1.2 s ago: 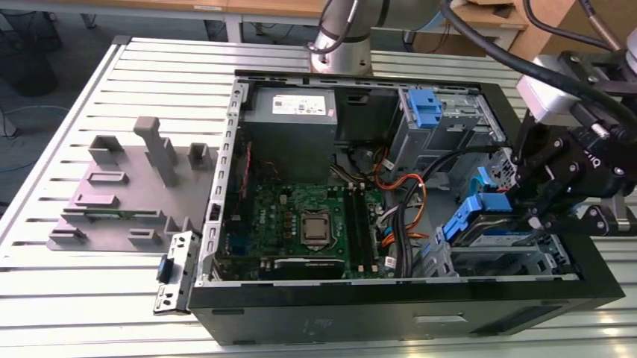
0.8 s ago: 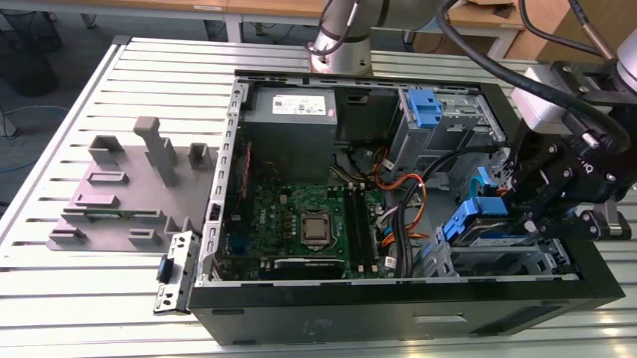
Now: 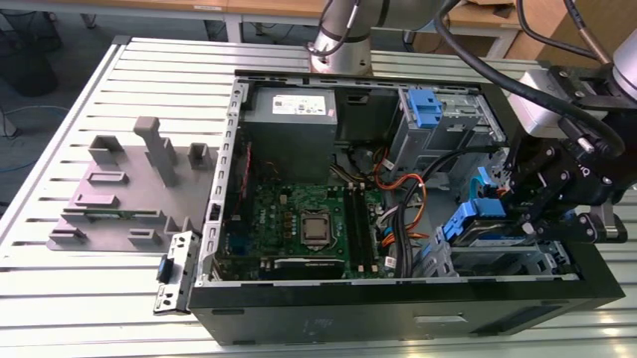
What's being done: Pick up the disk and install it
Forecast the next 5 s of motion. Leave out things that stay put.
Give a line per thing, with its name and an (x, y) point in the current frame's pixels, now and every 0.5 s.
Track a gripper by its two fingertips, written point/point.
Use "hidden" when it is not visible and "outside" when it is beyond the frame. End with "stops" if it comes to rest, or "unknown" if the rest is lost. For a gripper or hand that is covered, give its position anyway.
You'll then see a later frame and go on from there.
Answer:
hard disk in blue caddy: (491, 228) (485, 233) (480, 238) (475, 243) (470, 249) stops
black robot gripper: (503, 208)/(509, 224) (500, 207)/(507, 226) (497, 206)/(505, 229) (494, 206)/(503, 231) (492, 205)/(502, 234) (490, 206)/(500, 235) (489, 208)/(499, 237) (489, 208)/(499, 237) (490, 206)/(501, 235) (493, 202)/(504, 231) (496, 197)/(508, 225)

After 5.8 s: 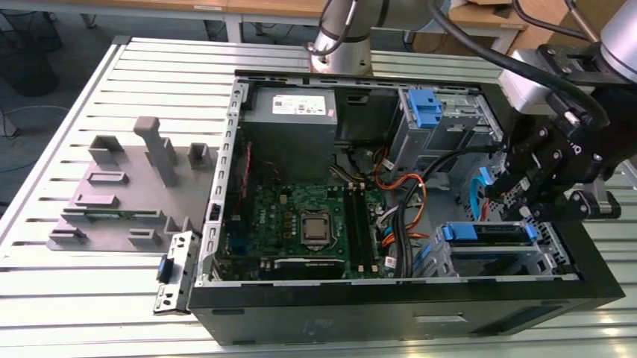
black robot gripper: (490, 190)/(504, 216) (487, 183)/(499, 209) (485, 180)/(496, 206) (485, 181)/(495, 206) (483, 183)/(493, 208) (481, 185)/(492, 210) (480, 188)/(490, 211) (482, 191)/(488, 208) (482, 195)/(486, 204) stops

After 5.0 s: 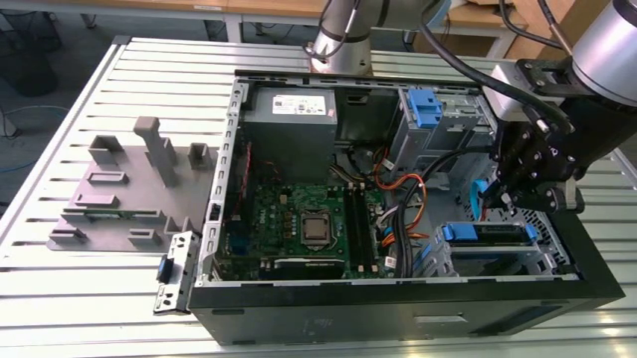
black robot gripper: (483, 197)/(485, 203) (486, 201)/(488, 207) (489, 205)/(491, 211) (492, 209)/(494, 215) (491, 212)/(493, 218) (492, 213)/(494, 219) stops

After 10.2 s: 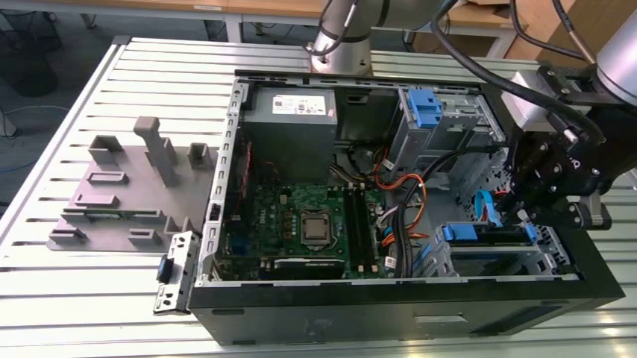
black robot gripper: (499, 209)/(504, 221) (499, 208)/(504, 220) (500, 208)/(505, 220) (500, 208)/(505, 220) (502, 205)/(507, 216) (504, 201)/(509, 213) (503, 198)/(508, 211) (502, 195)/(507, 209) (500, 192)/(505, 207) (502, 190)/(507, 205) (507, 188)/(512, 204)

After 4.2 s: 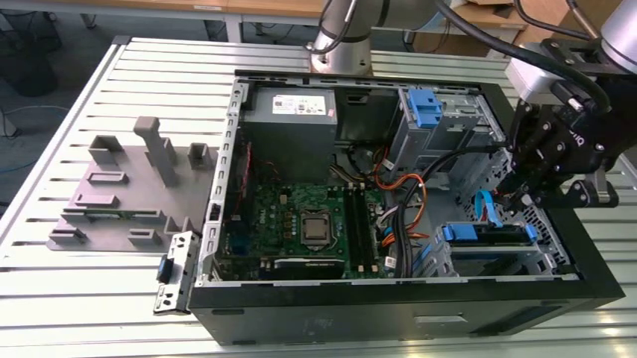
black robot gripper: (500, 191)/(505, 206) (504, 189)/(509, 205) (509, 187)/(514, 203) (513, 185)/(519, 202) (517, 183)/(523, 201) (518, 185)/(524, 202) (520, 187)/(526, 204) (518, 187)/(524, 204) (517, 188)/(523, 205) (517, 189)/(522, 204) (518, 192)/(520, 200)

